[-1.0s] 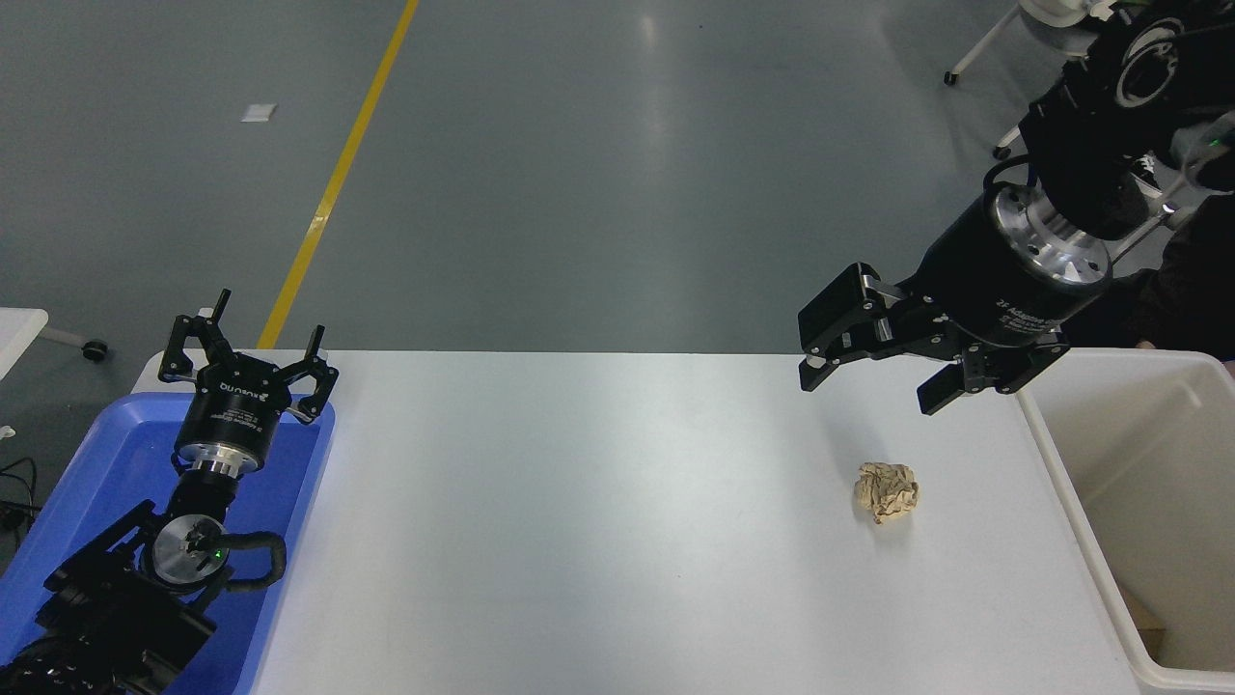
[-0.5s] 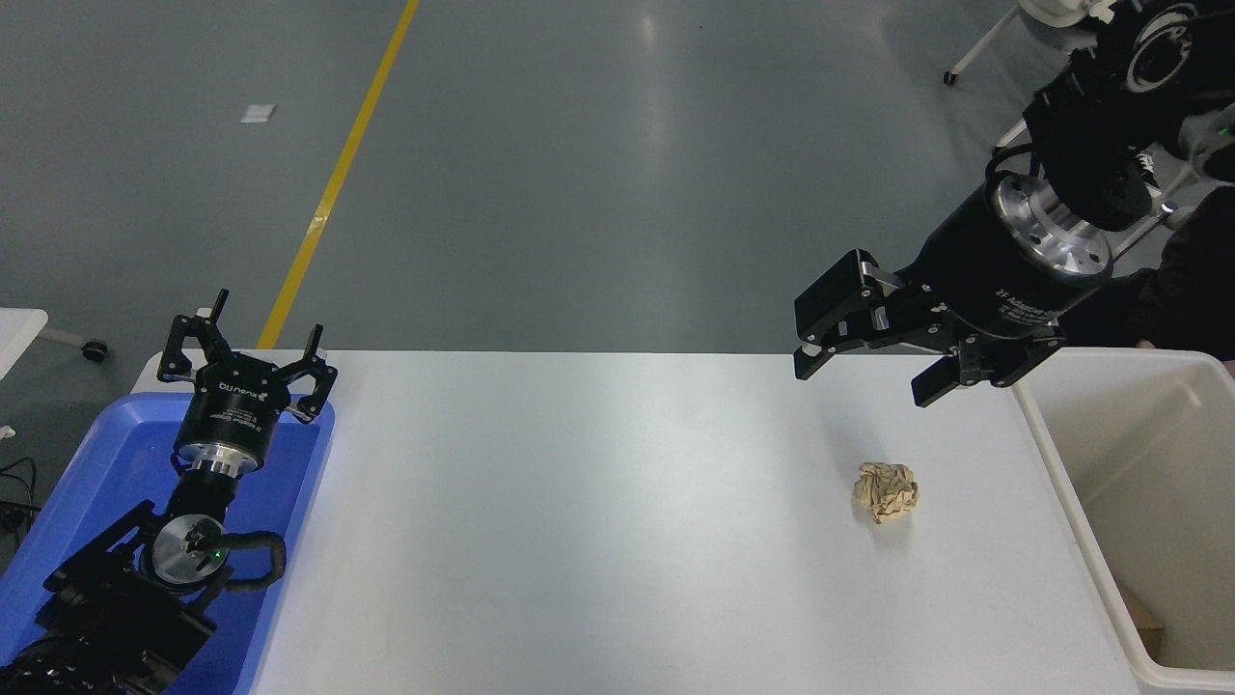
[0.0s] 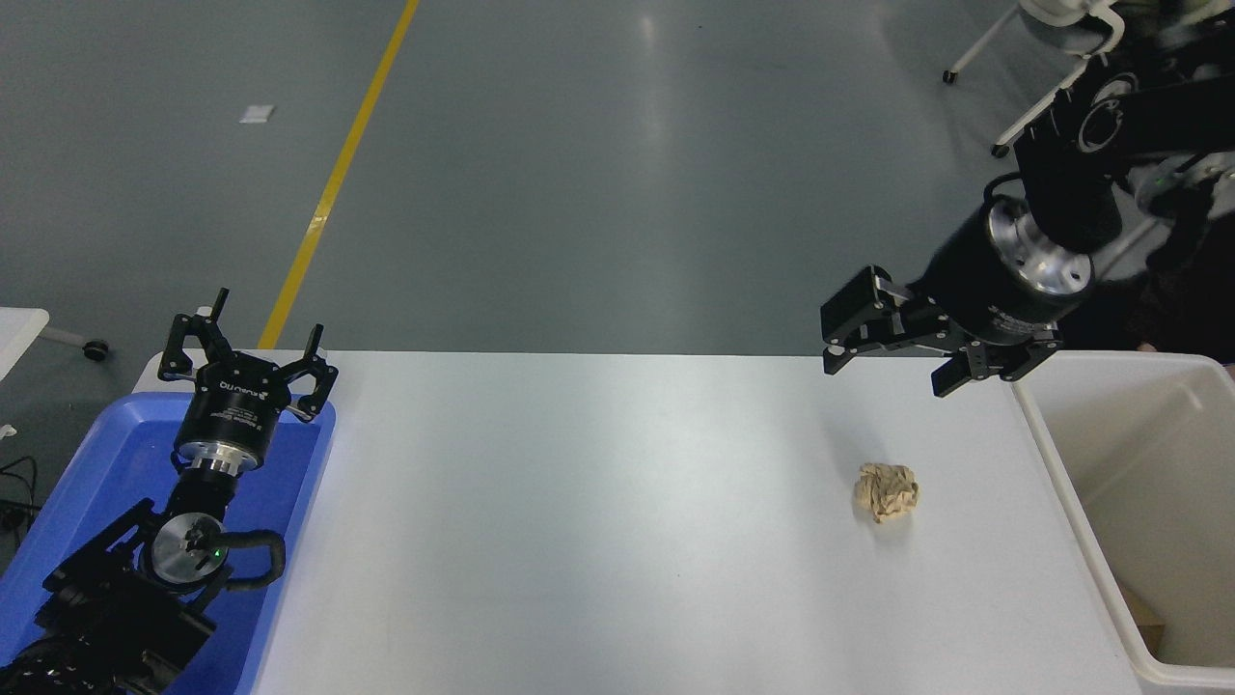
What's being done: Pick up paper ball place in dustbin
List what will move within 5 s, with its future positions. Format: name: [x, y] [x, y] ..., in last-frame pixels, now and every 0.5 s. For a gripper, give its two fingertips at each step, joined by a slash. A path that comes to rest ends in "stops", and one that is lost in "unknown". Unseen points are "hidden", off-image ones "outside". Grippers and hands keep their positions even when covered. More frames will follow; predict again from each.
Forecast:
crumpled brown paper ball: [886, 492] [886, 492] [886, 492] [886, 492] [886, 498] [926, 431] [943, 327] [1057, 276] hidden [1189, 448] [1162, 473]
robot's right gripper: [829, 365]/[931, 387] [877, 386]/[960, 399] [869, 449]/[942, 463] [867, 469]/[933, 485] [890, 493]/[890, 493] [923, 443]/[923, 443] [955, 316]/[955, 316] [1025, 278]/[1025, 278] outside outside [1171, 472]/[1175, 478]

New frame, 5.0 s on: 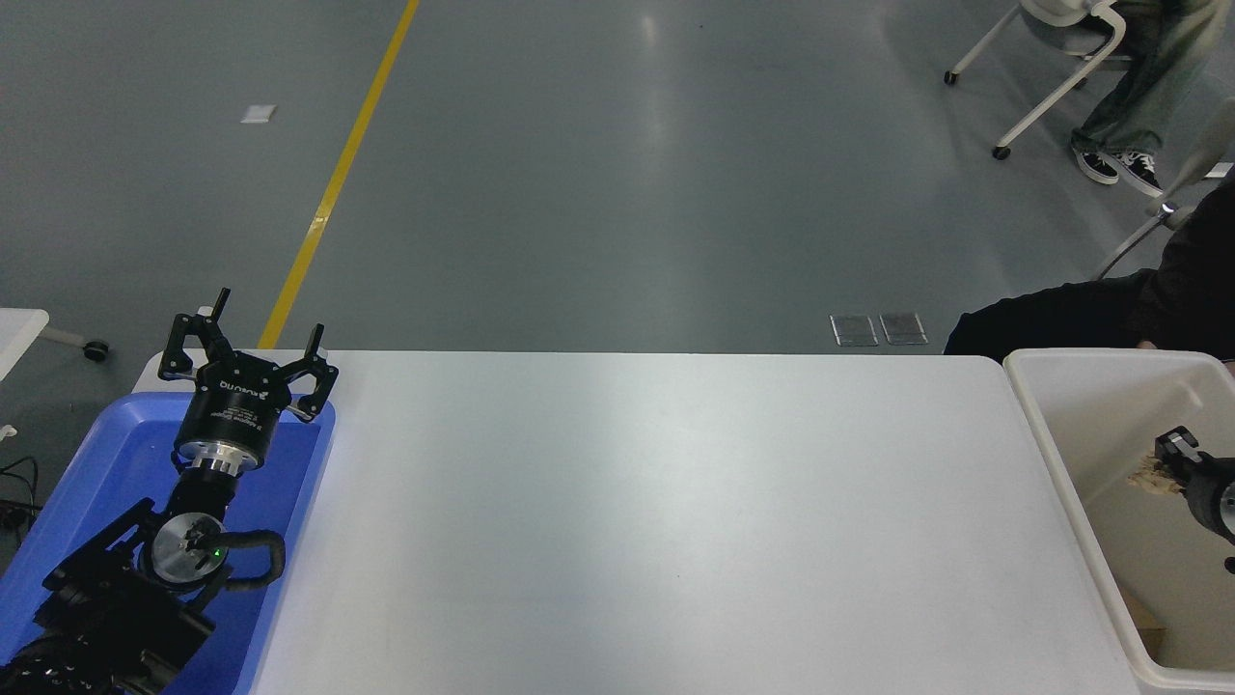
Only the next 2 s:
robot's right gripper: [1173, 473]/[1174, 475] [1154, 455]/[1199, 525] [1137, 436]/[1190, 501] [999, 367]/[1079, 405] [816, 386]/[921, 392]

